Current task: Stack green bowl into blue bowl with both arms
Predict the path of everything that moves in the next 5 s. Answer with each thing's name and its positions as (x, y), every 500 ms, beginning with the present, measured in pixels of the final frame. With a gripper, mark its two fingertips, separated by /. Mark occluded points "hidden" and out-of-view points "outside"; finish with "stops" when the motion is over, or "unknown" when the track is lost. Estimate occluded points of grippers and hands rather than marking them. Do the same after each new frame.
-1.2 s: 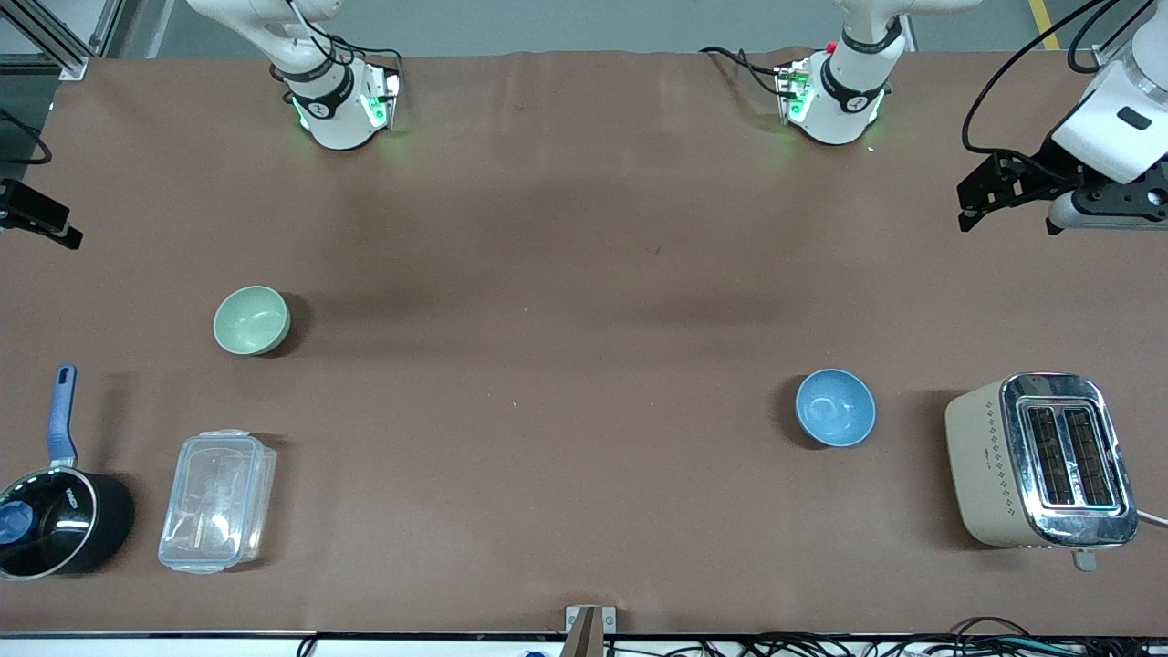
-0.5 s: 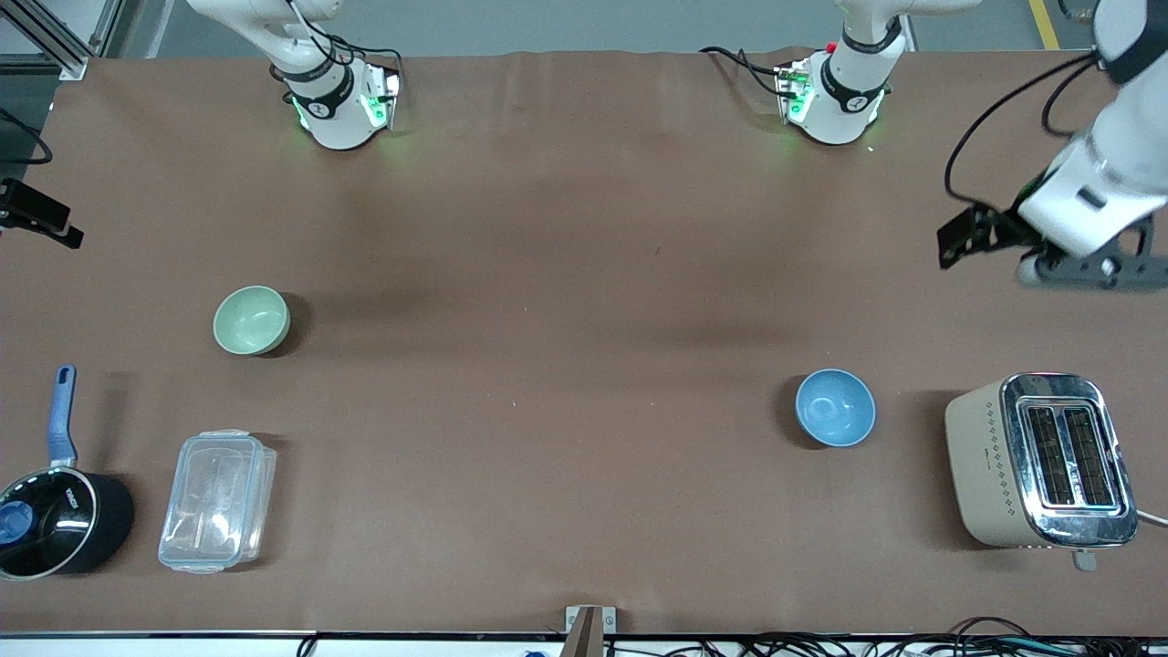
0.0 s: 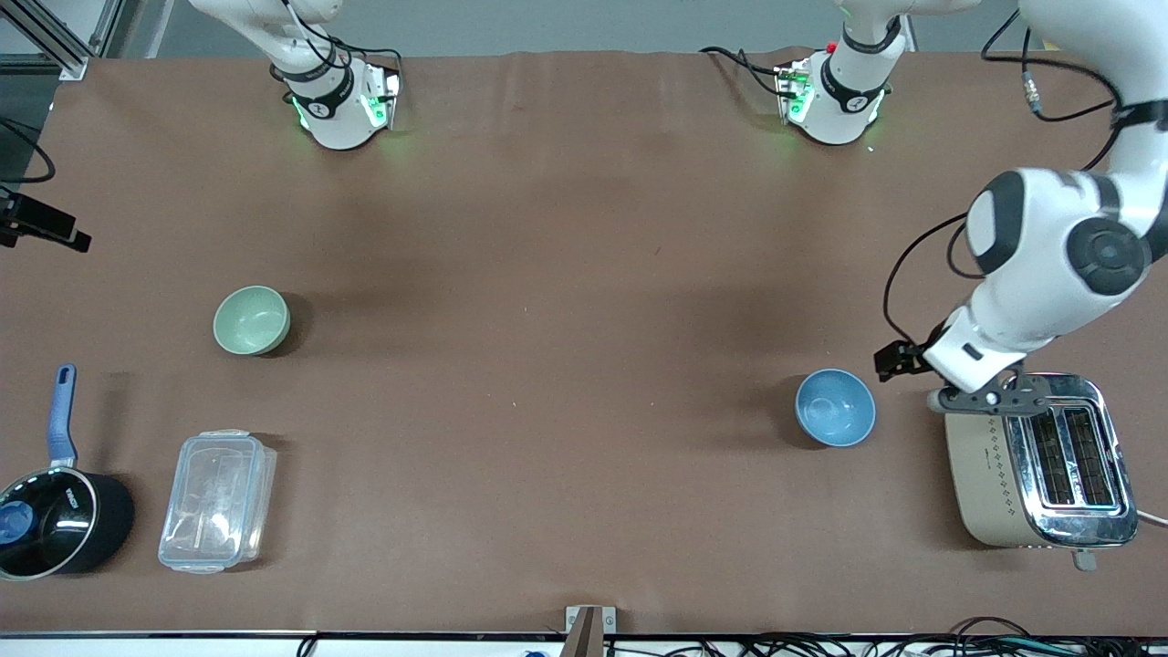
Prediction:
green bowl: (250, 321) (250, 321) (250, 321) (250, 321) (250, 321) (245, 320) (271, 325) (380, 340) (483, 342) (534, 336) (552, 341)
blue bowl: (836, 407) (836, 407) (832, 407) (791, 410) (659, 382) (599, 360) (557, 345) stops
robot's left gripper: (883, 377)/(942, 380) (859, 405)/(908, 406) (857, 405)/(877, 406) (825, 412)/(827, 412) (689, 375)/(691, 375) (600, 344)/(602, 343) (586, 356)/(604, 353) (692, 399)/(747, 379) (845, 364)/(915, 351) (929, 289)/(1006, 287) (955, 236)/(1032, 234)
robot's right gripper: (20, 241)/(87, 246) (92, 278)/(145, 286) (153, 295)/(198, 303) (202, 307)/(238, 311) (228, 313)/(243, 313) (226, 314)/(227, 314) (238, 319)/(240, 319) (351, 337)/(353, 338) (458, 332)/(461, 333) (507, 329)/(509, 329) (523, 330)/(525, 331)

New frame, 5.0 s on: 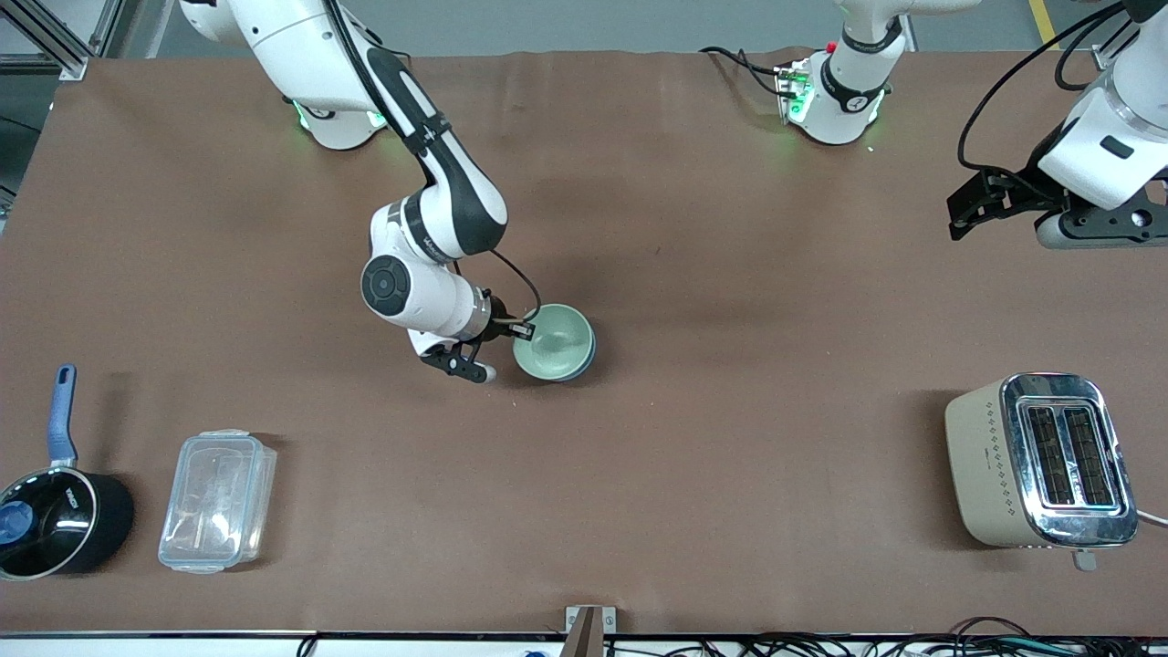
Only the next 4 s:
robot's right gripper: (522, 331)/(524, 331) (520, 332)/(522, 332) (528, 327)/(530, 328) (530, 327)/(533, 328) (517, 328)/(536, 335) (439, 354)/(470, 371) (228, 361)/(268, 382) (76, 295)/(128, 308) outside/(60, 260)

